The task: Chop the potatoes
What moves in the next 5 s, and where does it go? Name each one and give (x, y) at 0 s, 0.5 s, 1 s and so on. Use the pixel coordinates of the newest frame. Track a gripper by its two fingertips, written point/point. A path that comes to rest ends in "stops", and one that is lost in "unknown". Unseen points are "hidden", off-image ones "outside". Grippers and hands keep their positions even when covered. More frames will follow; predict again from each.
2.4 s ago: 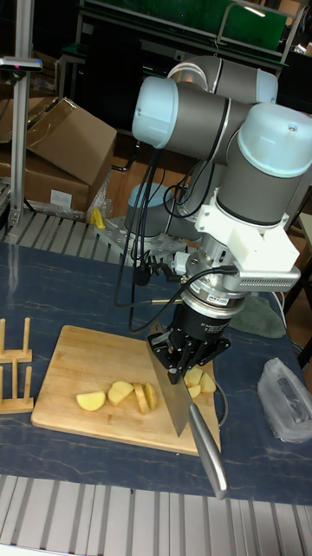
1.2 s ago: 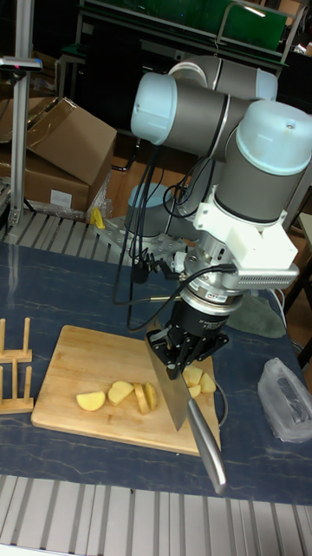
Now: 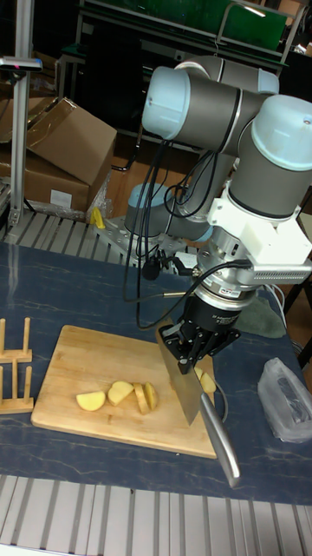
steel cleaver: (196, 396) (185, 398) (173, 399) (168, 406) (161, 413) (152, 419) (142, 424) (131, 422) (117, 414) (111, 409) (109, 407)
black two-finger gripper: (183, 374)/(187, 373) (171, 375)/(175, 374) (159, 376)/(163, 375) (154, 383)/(157, 382) (146, 390)/(150, 389) (136, 396)/(140, 395) (126, 403)/(130, 402) (114, 401)/(118, 400) (101, 395)/(105, 394) (95, 391)/(99, 390) (94, 389)/(98, 388)

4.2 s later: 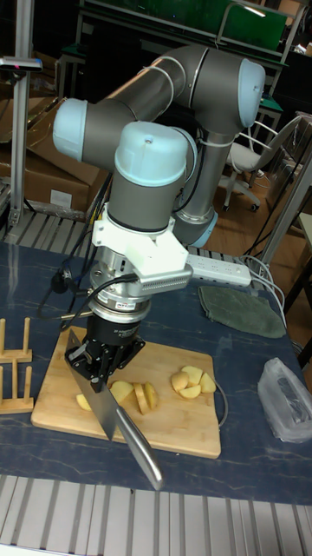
steel cleaver: (112, 410) (110, 408) (108, 406) (108, 405) (109, 406) (110, 408) (109, 410) (109, 412) (108, 414) (109, 412) (109, 411)

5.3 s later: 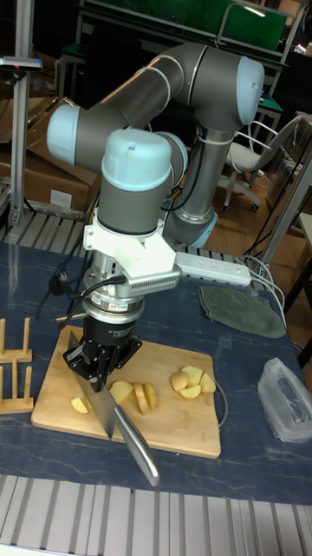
steel cleaver: (110, 410) (113, 407) (116, 404) (117, 406) (118, 408) (119, 409) (118, 411) (118, 414) (118, 418) (120, 414) (123, 401)
small potato wedge: (91, 402) (92, 402) (93, 401) (94, 401) (94, 401) (93, 401) (92, 401) (92, 402) (93, 404) (94, 402) (96, 395)
black two-finger gripper: (95, 392)/(99, 391) (99, 388)/(103, 387) (102, 384)/(106, 383) (103, 387)/(107, 386) (104, 389)/(108, 388) (106, 391)/(109, 390) (105, 393)/(109, 392) (105, 396)/(109, 395) (105, 400)/(109, 399) (106, 397)/(110, 396) (109, 383)/(113, 382)

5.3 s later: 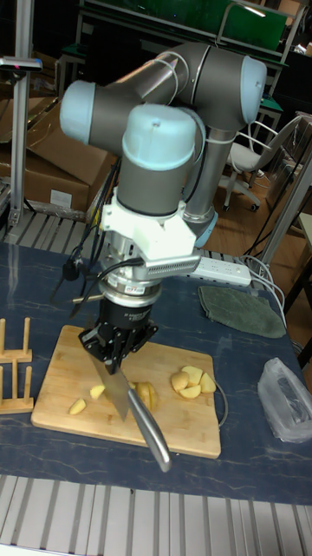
steel cleaver: (124, 392) (130, 393) (137, 397) (145, 404) (145, 408) (144, 409) (144, 409) (144, 408) (144, 410) (143, 411) (141, 412)
small potato wedge: (97, 391) (98, 383) (95, 379) (89, 379) stops
small potato wedge: hidden (108, 377) (108, 377) (108, 376) (108, 376) (107, 378) (106, 381) (104, 385) stops
black two-finger gripper: (110, 374)/(114, 373) (116, 374)/(120, 373) (124, 378)/(128, 377) (134, 384)/(137, 383) (133, 389)/(137, 388) (132, 390)/(136, 389) (132, 389)/(136, 388) (132, 389)/(136, 388) (132, 391)/(136, 390) (130, 392)/(134, 391) (128, 393)/(132, 392)

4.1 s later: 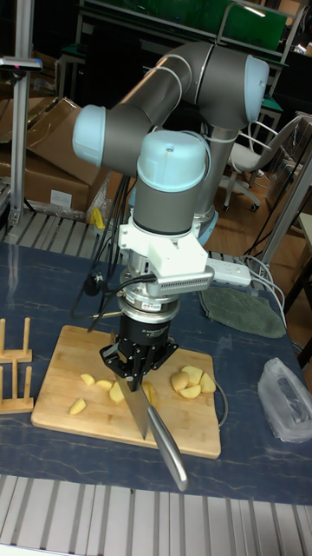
steel cleaver: (144, 411) (142, 412) (141, 412) (139, 413) (134, 414) (129, 413) (123, 408) (123, 406) (125, 405) (127, 403) (135, 404)
black two-finger gripper: (132, 391)/(136, 390) (130, 392)/(134, 391) (128, 393)/(132, 392) (126, 394)/(130, 393) (121, 395)/(125, 394) (116, 394)/(120, 393) (109, 390)/(113, 389) (110, 388)/(113, 387) (112, 387)/(116, 386) (114, 386)/(118, 385) (123, 386)/(127, 385)

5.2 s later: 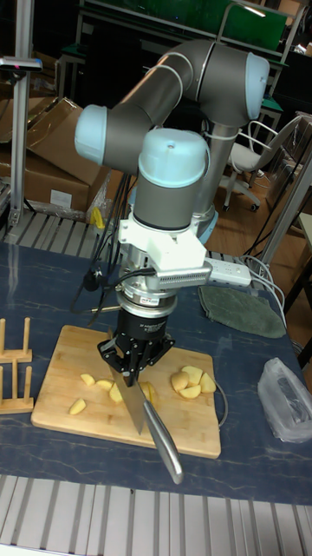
steel cleaver: (139, 405) (139, 408) (139, 411) (139, 413) (138, 417) (133, 423) (133, 425) (132, 428) (135, 429) (140, 428) (144, 427)
black two-finger gripper: (128, 386)/(132, 385) (130, 388)/(134, 387) (131, 389)/(135, 389) (132, 391)/(136, 391) (130, 395)/(134, 395) (124, 400)/(128, 400) (123, 403)/(127, 403) (123, 406)/(127, 406) (125, 407)/(129, 407) (130, 406)/(133, 406) (134, 405)/(138, 405)

